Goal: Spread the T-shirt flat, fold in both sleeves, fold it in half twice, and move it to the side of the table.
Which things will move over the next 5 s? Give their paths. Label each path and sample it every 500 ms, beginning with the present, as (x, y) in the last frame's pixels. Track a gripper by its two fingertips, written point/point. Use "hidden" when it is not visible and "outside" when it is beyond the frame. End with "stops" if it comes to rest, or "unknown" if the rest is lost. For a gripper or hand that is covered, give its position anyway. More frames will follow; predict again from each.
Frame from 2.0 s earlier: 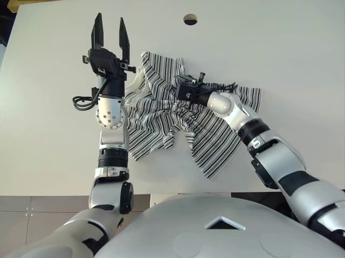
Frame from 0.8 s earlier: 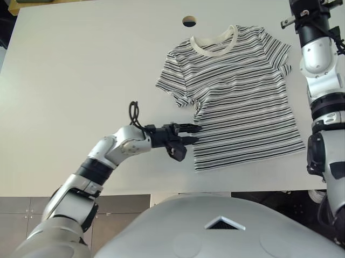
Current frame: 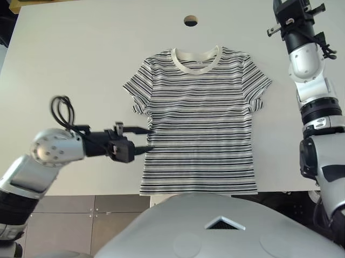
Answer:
black and white striped T-shirt: (198, 120) (198, 120) (198, 120) (198, 120) (200, 120) (202, 122) (203, 123) (203, 123) (201, 124) (199, 126) (197, 127)
left gripper: (153, 131)/(155, 147) (122, 70)/(134, 82) (122, 85)/(132, 90) (128, 87)/(132, 89) (135, 73)/(137, 75) (167, 77)/(169, 79) (173, 76)/(181, 79) (167, 68)/(177, 75) (157, 77)/(166, 91) (161, 102)/(164, 115) (164, 101)/(165, 114)
right gripper: (275, 0)/(295, 0) (255, 1)/(272, 0) (252, 4)/(268, 0) (251, 6)/(267, 0) (251, 6)/(266, 0) (268, 37)/(280, 30) (266, 74)/(275, 69) (263, 80)/(265, 77) (255, 69)/(257, 67) (222, 73)/(224, 70) (214, 78)/(216, 73)

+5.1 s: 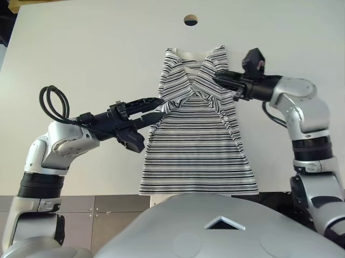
black and white striped T-shirt: (197, 127) (197, 128) (197, 128) (196, 128) (196, 127) (196, 119) (196, 106) (196, 93) (194, 82) (194, 81) (194, 84)
left gripper: (164, 101)/(165, 113) (155, 133)/(150, 144) (151, 155)/(143, 163) (155, 161)/(150, 167) (159, 167)/(156, 170) (161, 151)/(160, 153) (162, 120)/(162, 123) (160, 90)/(162, 93) (151, 64)/(154, 67) (154, 56)/(161, 64) (174, 69)/(176, 82)
right gripper: (212, 78)/(215, 74) (245, 131)/(244, 124) (261, 165)/(258, 156) (254, 170)/(251, 164) (246, 176)/(244, 173) (242, 154)/(241, 150) (240, 112)/(241, 107) (239, 74)/(242, 69) (242, 51)/(247, 47) (236, 53)/(245, 43) (218, 80)/(221, 65)

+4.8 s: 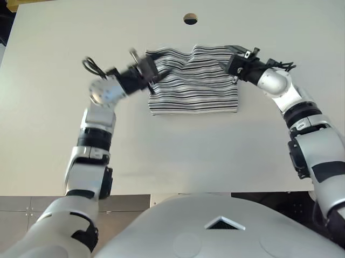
black and white striped T-shirt: (194, 81) (195, 89) (209, 109) (212, 114) (212, 114) (213, 120) (215, 135) (218, 126) (222, 110) (246, 96) (276, 83)
left gripper: (167, 52)/(174, 68) (184, 94)/(181, 103) (162, 72)/(161, 83) (168, 90)/(166, 99) (182, 118)/(178, 124) (189, 135)/(186, 138) (181, 152)/(179, 158) (172, 129)/(173, 135) (163, 96)/(169, 102) (150, 64)/(162, 68) (135, 32)/(156, 34)
right gripper: (218, 63)/(224, 46) (217, 105)/(216, 92) (220, 97)/(223, 78) (226, 115)/(227, 98) (233, 140)/(230, 125) (231, 146)/(228, 141) (240, 148)/(238, 143) (245, 125)/(248, 116) (248, 94)/(257, 84) (269, 65)/(280, 55) (294, 37)/(307, 28)

